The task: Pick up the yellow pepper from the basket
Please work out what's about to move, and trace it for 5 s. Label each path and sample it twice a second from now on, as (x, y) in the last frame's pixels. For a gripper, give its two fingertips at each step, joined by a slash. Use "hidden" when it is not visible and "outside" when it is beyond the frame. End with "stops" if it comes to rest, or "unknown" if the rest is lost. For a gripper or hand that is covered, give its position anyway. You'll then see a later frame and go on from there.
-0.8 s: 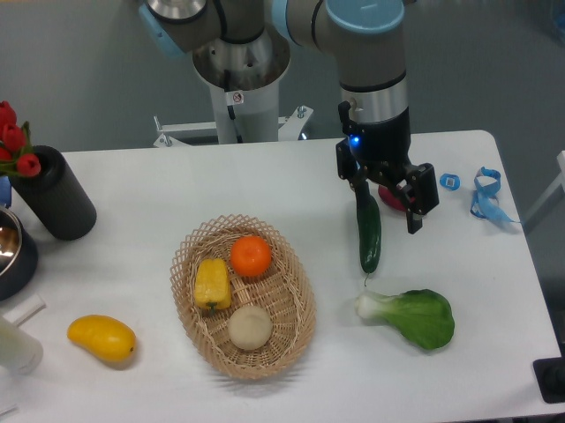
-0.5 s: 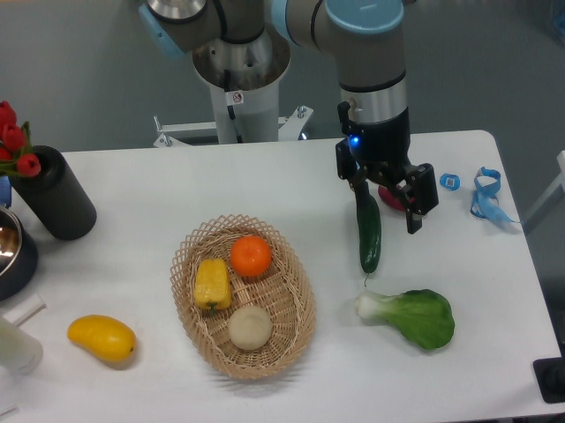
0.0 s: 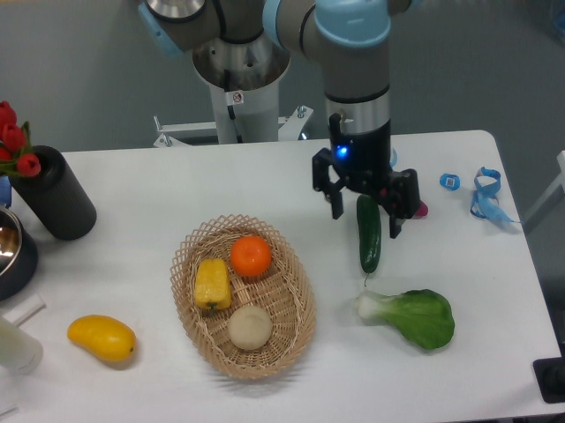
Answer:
yellow bell pepper: (212, 285) (212, 285) (212, 285) (212, 285) (212, 285) (212, 285) (212, 285) (216, 290) (242, 297) (272, 303) (315, 307)
gripper: (393, 234)/(340, 217) (356, 245)/(301, 233) (299, 264)/(244, 255) (257, 283)/(204, 277) (239, 288)/(191, 280) (237, 289)/(190, 282) (229, 291)/(198, 286) (222, 296)/(211, 294) (241, 307)/(228, 306) (277, 305)/(263, 304) (291, 307)/(276, 306)

